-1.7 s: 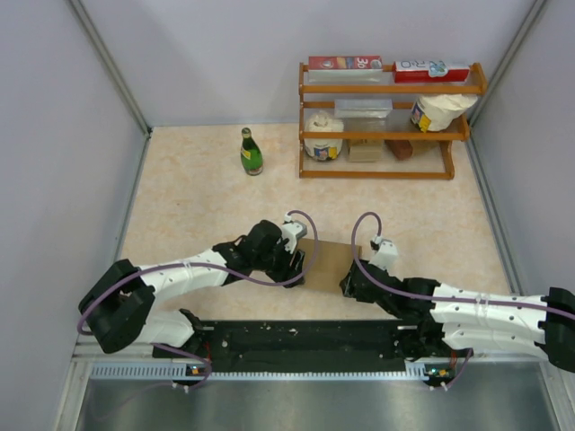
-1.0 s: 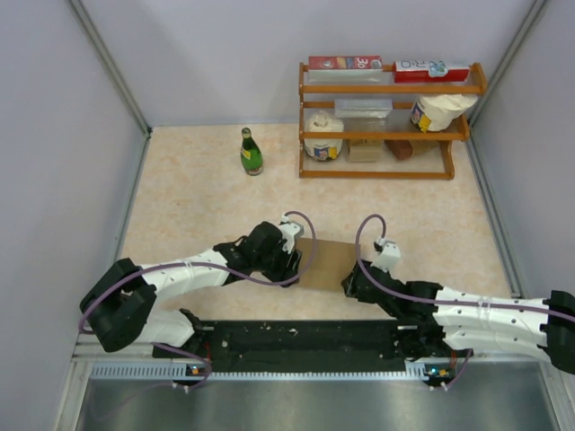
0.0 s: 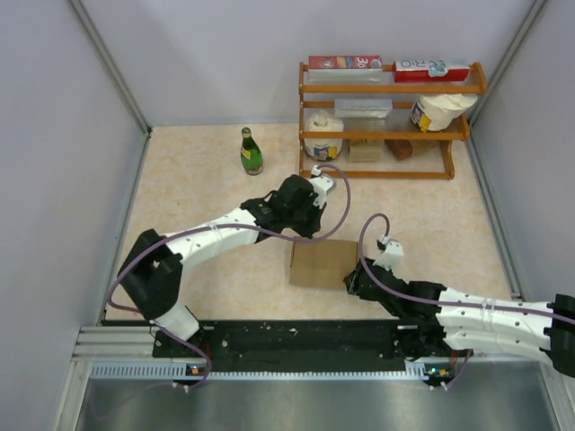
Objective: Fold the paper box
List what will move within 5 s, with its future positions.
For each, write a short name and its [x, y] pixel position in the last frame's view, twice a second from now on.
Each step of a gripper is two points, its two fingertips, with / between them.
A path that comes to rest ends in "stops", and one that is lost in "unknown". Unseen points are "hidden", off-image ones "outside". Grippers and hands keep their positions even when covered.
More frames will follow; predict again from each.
robot's left gripper: [319, 229]/[319, 229] [324, 242]/[324, 242] [325, 244]/[325, 244] [325, 244]/[325, 244] [323, 246]/[323, 246] [319, 259]/[319, 259] [304, 221]/[304, 221] [304, 231]/[304, 231] [309, 234]/[309, 234] [314, 245]/[314, 245] [314, 249]/[314, 249]
robot's right gripper: [346, 278]/[358, 280] [347, 279]/[359, 281] [347, 279]/[358, 281] [349, 279]/[360, 281] [350, 273]/[360, 275] [349, 266]/[359, 268] [352, 266]/[353, 266] [357, 263]/[357, 263] [355, 265]/[355, 265] [350, 263]/[351, 263] [346, 264]/[346, 264]

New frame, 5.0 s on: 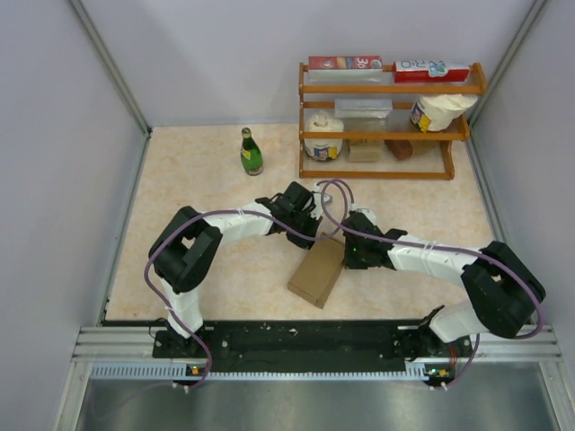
robot's left gripper: [314, 249]/[314, 249] [307, 255]/[307, 255] [289, 264]/[289, 264] [294, 284]/[294, 284] [297, 297]/[297, 297] [302, 303]/[302, 303] [304, 306]/[304, 306] [300, 293]/[300, 293] [300, 254]/[300, 254] [305, 251]/[305, 251] [307, 251]/[307, 251]
robot's right gripper: [346, 264]/[346, 264] [351, 259]/[351, 259] [352, 281]/[352, 281] [348, 304]/[348, 304] [346, 306]/[347, 306] [341, 304]/[341, 304] [340, 304]/[340, 304] [346, 296]/[347, 296] [366, 269]/[367, 269] [350, 255]/[350, 255] [341, 250]/[341, 250]

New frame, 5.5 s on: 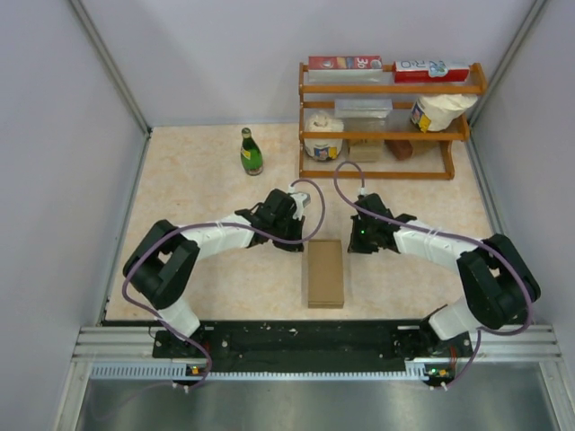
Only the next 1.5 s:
robot's left gripper: [302, 248]/[302, 248] [255, 220]/[279, 223] [218, 209]/[247, 208] [206, 220]/[236, 217]
robot's right gripper: [349, 249]/[349, 249] [373, 224]/[396, 230] [373, 221]/[399, 224] [386, 214]/[413, 218]

